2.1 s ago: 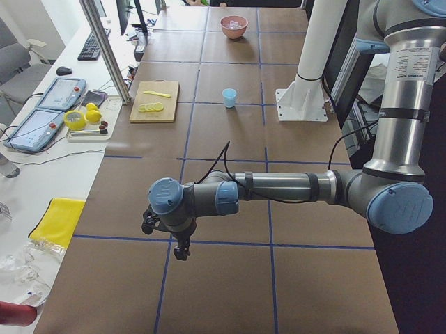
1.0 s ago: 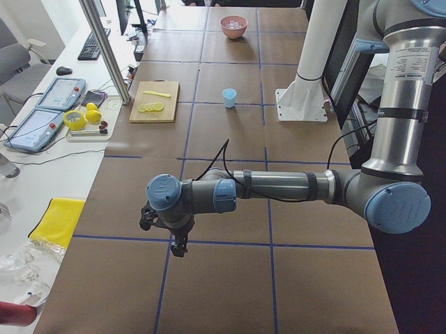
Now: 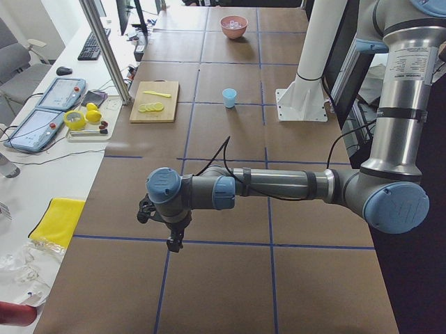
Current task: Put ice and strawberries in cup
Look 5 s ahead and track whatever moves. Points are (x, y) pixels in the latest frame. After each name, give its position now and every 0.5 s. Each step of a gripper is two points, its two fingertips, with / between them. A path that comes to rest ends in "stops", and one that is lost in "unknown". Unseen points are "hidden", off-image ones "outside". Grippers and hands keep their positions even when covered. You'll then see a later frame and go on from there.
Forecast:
robot's left gripper: (181, 246)/(189, 221) (182, 244)/(190, 219) (181, 241)/(190, 217) (181, 241)/(190, 217) (181, 240)/(190, 215) (180, 237)/(190, 213) (182, 232)/(190, 208) stops
robot's right gripper: (216, 5)/(215, 0) (221, 11)/(219, 5) (225, 16)/(223, 11) (228, 21)/(225, 17) (230, 25)/(227, 22) stops

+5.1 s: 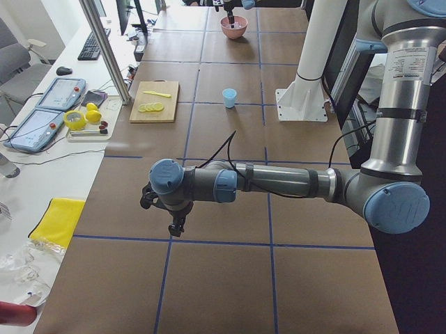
robot's right gripper: (232, 27)/(230, 24) (232, 27)/(231, 24) (230, 25)/(230, 24) (227, 16)/(226, 15) (216, 15)/(215, 13) (214, 32)/(214, 30) (221, 59)/(221, 57) (224, 79)/(224, 77) (228, 88)/(228, 86) stops

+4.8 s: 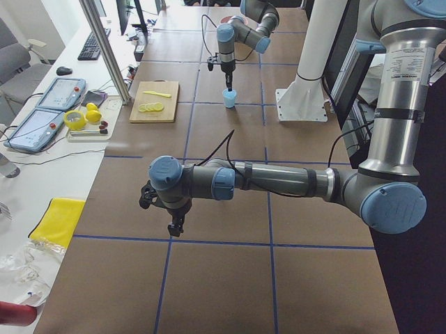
robot's right gripper: (229, 90)/(229, 88) (228, 92)/(228, 85) (220, 77)/(222, 68) (221, 47)/(221, 40) (225, 31)/(224, 23) (228, 13)/(226, 6) (230, 12)/(228, 5) (230, 15)/(230, 9) (231, 17)/(231, 11) (232, 21)/(232, 15) (232, 22)/(231, 17)

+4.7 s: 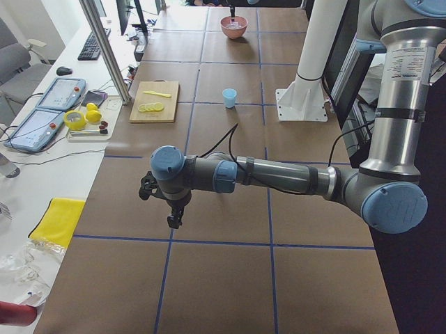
robot's right gripper: (233, 21)/(232, 16) (231, 22)/(231, 17) (232, 23)/(231, 18) (232, 24)/(232, 18) (232, 24)/(232, 19) (232, 24)/(232, 19) (233, 24)/(232, 19) (233, 25)/(233, 20) (233, 24)/(233, 21) (231, 22)/(231, 20) (226, 14)/(226, 12)

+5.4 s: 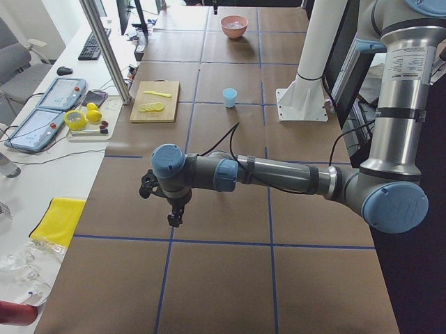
robot's right gripper: (215, 14)/(215, 12) (214, 39)/(214, 37) (224, 68)/(224, 66) (229, 88)/(230, 86) (232, 92)/(232, 89) (231, 92)/(231, 89) (227, 87)/(228, 78) (225, 58)/(226, 50) (225, 43)/(225, 35) (229, 24)/(227, 17) (234, 18)/(232, 11)

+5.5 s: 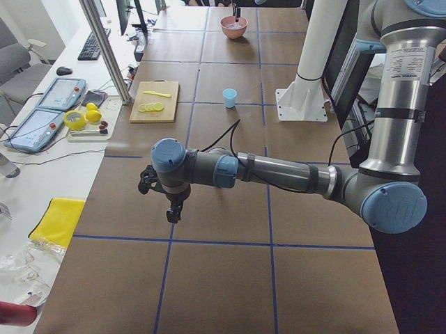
robot's right gripper: (236, 22)/(233, 15) (237, 23)/(235, 18) (237, 24)/(236, 19) (238, 25)/(236, 20) (238, 25)/(236, 21) (238, 25)/(236, 22) (237, 24)/(236, 23) (233, 17)/(233, 16) (218, 13)/(218, 11) (214, 33)/(214, 31) (222, 63)/(223, 61)

